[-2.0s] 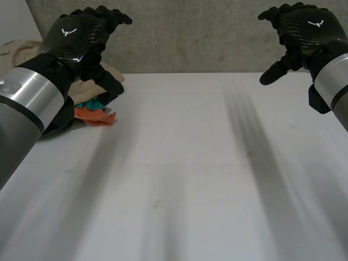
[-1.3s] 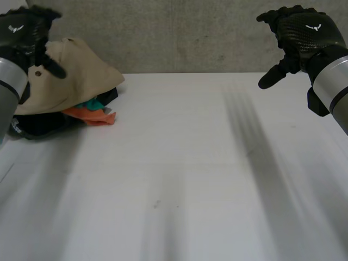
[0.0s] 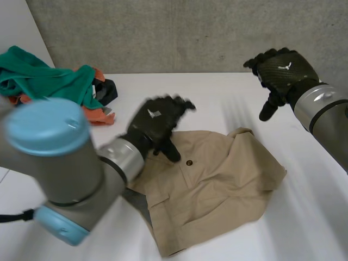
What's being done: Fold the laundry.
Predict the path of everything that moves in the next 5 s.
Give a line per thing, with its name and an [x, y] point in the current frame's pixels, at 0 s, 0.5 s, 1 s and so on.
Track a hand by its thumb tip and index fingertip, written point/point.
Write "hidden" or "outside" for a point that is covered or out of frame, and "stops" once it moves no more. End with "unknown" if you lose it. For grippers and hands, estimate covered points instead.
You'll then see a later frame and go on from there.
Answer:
khaki shorts: [206, 186] [200, 160] [194, 134] [194, 127] [197, 133] [201, 139] [214, 72] [202, 112] [195, 148] stops
left robot hand: [177, 159]/[194, 108] [162, 139]/[173, 103] [147, 118]/[152, 98] [147, 122]/[150, 107] [157, 142]/[162, 126] [167, 162]/[173, 145] outside [115, 23]/[115, 11] [116, 42]/[107, 5] [142, 159]/[143, 126] [158, 230]/[169, 204]
right robot hand: [263, 118]/[245, 65] [255, 104]/[241, 63] [248, 90]/[237, 62] [247, 98]/[238, 77] [252, 121]/[244, 103] [256, 144]/[249, 129] [314, 42]/[307, 35] [268, 31]/[259, 17] [233, 47]/[228, 13] [260, 130]/[245, 101] [280, 181]/[261, 162]

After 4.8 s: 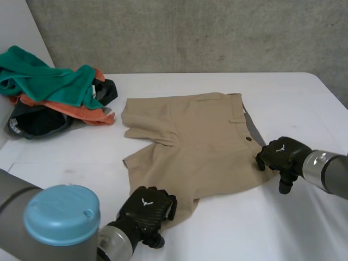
khaki shorts: [195, 153] [195, 147] [207, 163] [212, 149] [216, 136] [228, 144] [219, 148] [214, 156] [214, 156] [214, 156] [225, 144]
left robot hand: [161, 244]/[171, 217] [154, 209]/[165, 184] [153, 203]/[165, 185] [151, 143]/[159, 127] [151, 104]/[159, 75] [156, 111]/[168, 65] [159, 116]/[172, 59] [196, 116]/[215, 58] [190, 135]/[207, 84] [193, 155]/[220, 101] [205, 165]/[249, 98]
right robot hand: [283, 191]/[262, 168] [275, 167]/[261, 152] [293, 177]/[277, 166] [284, 143]/[271, 131] [281, 117]/[272, 102] [302, 124]/[293, 109] [212, 139]/[201, 126] [243, 123]/[228, 71] [257, 134]/[241, 89] [258, 156]/[243, 114] [254, 156]/[247, 124]

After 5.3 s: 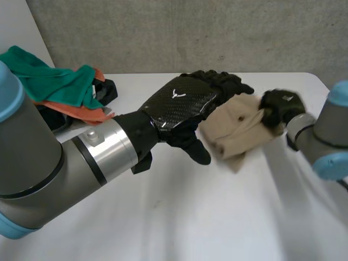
khaki shorts: [240, 126] [273, 121] [305, 116] [324, 113] stops
green towel: [48, 79] [48, 79] [48, 79] [77, 95] [149, 134] [221, 174] [234, 180] [236, 172] [228, 136] [189, 125] [185, 151]
left robot hand: [207, 161]/[252, 91] [152, 121]/[178, 57] [97, 82]/[103, 22] [87, 77]/[86, 21] [143, 123]/[152, 70] [199, 170]/[219, 119] [180, 175]/[196, 123] [183, 175]/[189, 133] [208, 147]/[206, 123] [165, 117]/[172, 85] [164, 155]/[172, 128]
right robot hand: [266, 121]/[262, 108] [264, 118]/[253, 92] [261, 114]/[245, 77] [263, 115]/[244, 69] [271, 122]/[254, 73] [279, 129]/[264, 77] [263, 141]/[251, 110] [248, 121]/[238, 106] [258, 59]/[247, 42] [264, 106]/[254, 94] [258, 149]/[249, 139]

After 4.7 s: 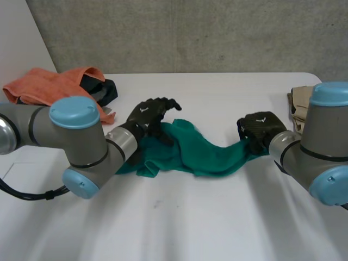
green towel: [185, 151] [185, 151] [186, 123] [187, 95] [191, 84] [191, 107] [187, 137] [185, 145] [184, 146] [184, 148] [191, 142]
left robot hand: [171, 143]/[180, 109] [159, 164]/[166, 141] [136, 116]/[142, 96] [113, 68]/[118, 50] [113, 53]/[118, 38] [120, 91]/[126, 79] [118, 143]/[125, 128] [110, 160]/[115, 139] [99, 162]/[102, 143] [103, 160]/[105, 146] [102, 130]/[103, 117]
right robot hand: [252, 148]/[242, 139] [262, 149]/[253, 139] [285, 113]/[273, 98] [309, 77]/[292, 57] [294, 57]/[284, 38] [264, 95]/[257, 82] [255, 145]/[244, 131] [258, 160]/[245, 143] [259, 161]/[246, 144] [259, 160]/[246, 143] [282, 131]/[268, 115]

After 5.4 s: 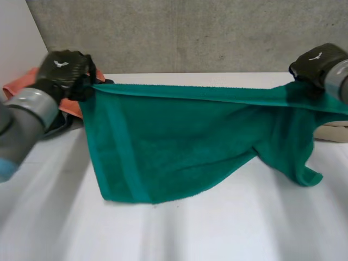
green towel: [198, 133] [207, 121] [213, 122] [211, 123] [206, 117] [207, 129] [211, 151] [211, 154] [215, 149] [242, 153] [219, 154]
left robot hand: [91, 94]/[94, 81] [108, 101]/[112, 89] [113, 115]/[117, 104] [111, 105]/[115, 94] [110, 98]/[114, 86] [98, 139]/[104, 125] [98, 153]/[107, 138] [112, 141]/[124, 114] [122, 138]/[137, 96] [117, 145]/[134, 99] [131, 140]/[147, 90]
right robot hand: [311, 92]/[295, 78] [287, 113]/[277, 93] [283, 151]/[270, 122] [292, 167]/[278, 137] [291, 160]/[281, 143] [319, 152]/[307, 140] [326, 152]/[310, 137] [312, 144]/[296, 119] [309, 134]/[294, 99] [341, 126]/[333, 107] [268, 150]/[247, 120]

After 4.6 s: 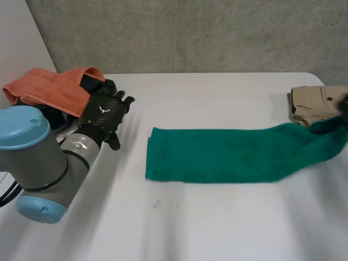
green towel: [247, 153] [212, 155] [197, 154] [194, 159] [192, 162] [192, 162] [191, 158] [189, 145] [214, 127] [279, 113] [332, 102]
left robot hand: [116, 147]/[133, 99] [134, 138]/[150, 87] [143, 138]/[160, 86] [148, 139]/[163, 86] [163, 164]/[168, 119] [179, 165]/[191, 119] [188, 139]/[221, 84] [191, 141]/[226, 86] [194, 137]/[229, 79] [201, 133]/[238, 72] [208, 129]/[246, 64]
right robot hand: [347, 124]/[340, 109] [247, 157]/[223, 123] [203, 163]/[179, 132] [196, 167]/[172, 132] [215, 171]/[194, 131] [224, 182]/[202, 142] [211, 191]/[187, 154] [206, 160]/[190, 135] [206, 135]/[191, 110] outside outside

